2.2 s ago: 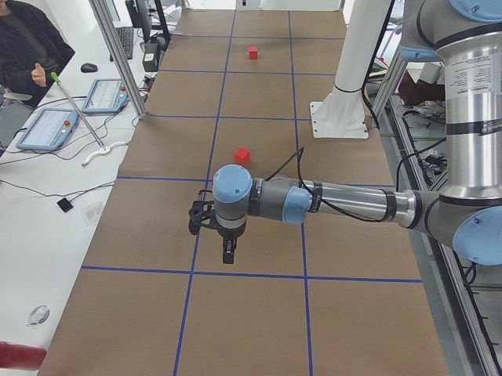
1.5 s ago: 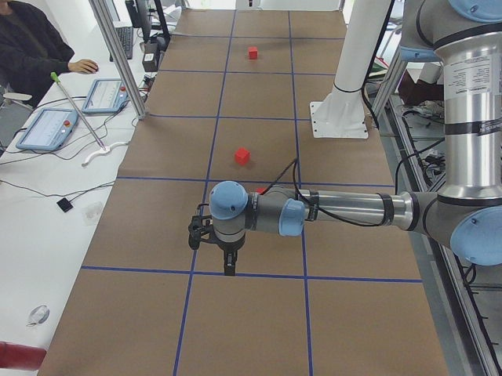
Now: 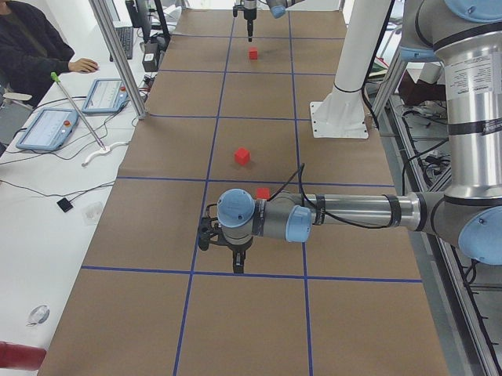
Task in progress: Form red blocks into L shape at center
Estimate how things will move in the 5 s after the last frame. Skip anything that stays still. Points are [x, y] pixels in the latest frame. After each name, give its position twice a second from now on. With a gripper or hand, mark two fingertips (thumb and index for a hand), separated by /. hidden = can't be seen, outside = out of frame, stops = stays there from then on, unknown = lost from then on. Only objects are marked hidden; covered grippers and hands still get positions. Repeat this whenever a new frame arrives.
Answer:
red cube: [253, 53] [253, 53] [253, 53] [253, 53] [253, 58] [253, 65] [254, 75] [258, 96] [256, 104] [253, 111] [252, 114]
human hand on the left: [91, 63]/[98, 67] [91, 63]/[98, 67] [91, 63]/[98, 67] [91, 63]/[98, 67] [83, 59]/[89, 64] [71, 55]/[76, 60] [63, 52]/[66, 56] outside outside outside outside
human hand on the right: outside [108, 39]/[115, 37] [112, 38]/[118, 35] [117, 36]/[125, 33] [102, 39]/[109, 38] [80, 44]/[85, 47] [63, 48]/[67, 54] outside outside outside outside
robot's right gripper: [251, 41]/[251, 35] [255, 50]/[254, 43] [255, 53]/[253, 46] [256, 54]/[253, 48] [255, 55]/[254, 51] [253, 54]/[252, 51] [255, 76]/[256, 73] [260, 99]/[261, 94] [255, 110]/[256, 105] [253, 115]/[254, 109] [252, 116]/[253, 111]

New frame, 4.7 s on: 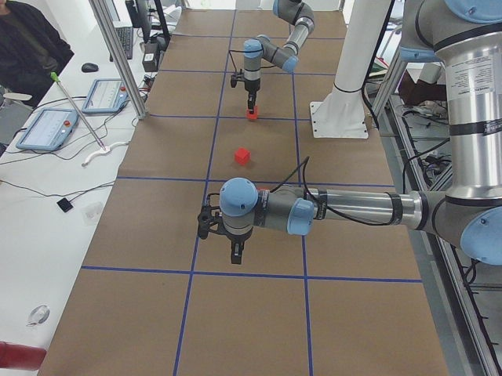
red cube: [242, 156] hidden hidden hidden hidden [242, 156] [242, 156] [242, 156] [241, 157] [239, 156] [237, 142]
robot's left gripper: [237, 257]/[240, 229] [237, 256]/[240, 229] [233, 240]/[234, 213] [242, 201]/[235, 177] [251, 166]/[242, 147] [258, 147]/[244, 133] [256, 153]/[241, 142] [249, 156]/[235, 146] [245, 158]/[231, 148] [244, 160]/[231, 151] [241, 152]/[233, 145]
robot's right gripper: [253, 115]/[254, 110] [252, 116]/[253, 111] [251, 117]/[253, 108] [243, 97]/[246, 90] [234, 73]/[236, 66] [235, 66]/[237, 60] stops

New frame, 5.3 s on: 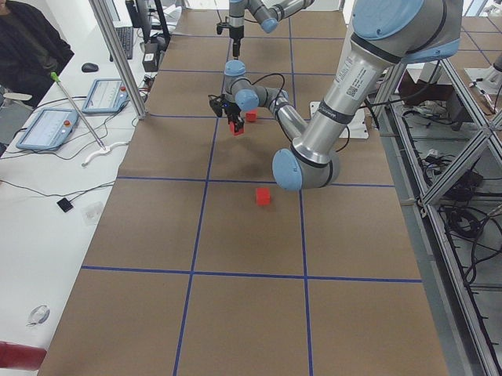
red cube: [236, 128] [237, 119] [237, 111] [239, 111] [241, 112] [242, 112] [242, 112] [242, 113] [242, 113] [242, 114] hidden
robot's left gripper: [235, 131]/[230, 123] [228, 113]/[228, 106] [233, 113]/[234, 106] [234, 114]/[236, 107] [237, 114]/[238, 107] [238, 115]/[240, 109] [238, 115]/[240, 109] [238, 115]/[240, 108] [239, 116]/[240, 109] [239, 116]/[241, 106] [244, 124]/[247, 111]

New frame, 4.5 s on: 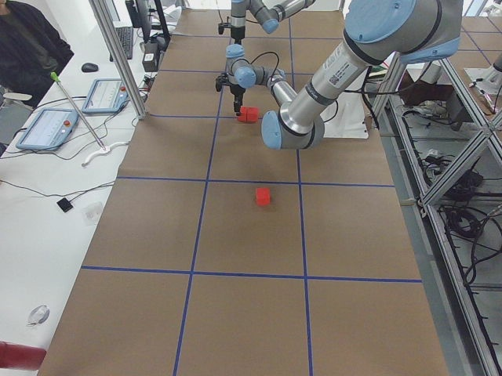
red cube: [263, 196] [263, 196] [263, 196] [263, 196] [263, 196] [263, 195] [265, 192] [267, 190] [261, 176] [249, 155] [237, 133]
robot's left gripper: [239, 116]/[241, 106] [244, 125]/[247, 112] [249, 155]/[252, 140] [252, 184]/[253, 168] [255, 195]/[252, 177] [256, 201]/[253, 183] [259, 205]/[256, 188] [264, 202]/[263, 191] [265, 173]/[263, 163] [249, 139]/[242, 132] [240, 129]/[231, 126]

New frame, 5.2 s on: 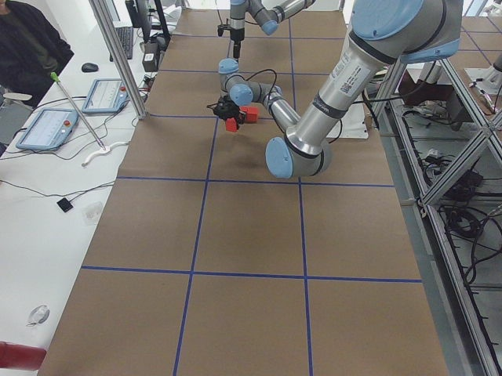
robot's left gripper: [238, 129]/[228, 126] [241, 123]/[231, 122] [246, 121]/[236, 121] stops

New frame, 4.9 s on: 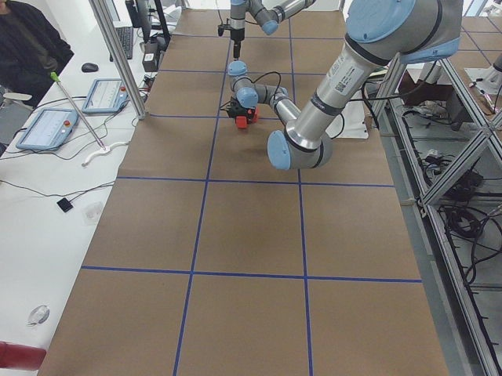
robot's left gripper: [247, 124]/[237, 123] [247, 123]/[237, 123] [247, 124]/[237, 123] [246, 123]/[237, 122] [250, 121]/[233, 120] [250, 120]/[233, 118] [261, 135]/[243, 129] [262, 164]/[247, 151] [246, 196]/[237, 176] [226, 245]/[225, 219] [217, 261]/[218, 233]
robot's right gripper: [238, 66]/[239, 59] [238, 66]/[239, 59] [238, 66]/[239, 59] [238, 66]/[239, 59] [238, 66]/[239, 59] [237, 65]/[239, 59] [232, 58]/[234, 51] [227, 37]/[229, 31] [227, 11]/[228, 4] [232, 2]/outside [237, 4]/outside

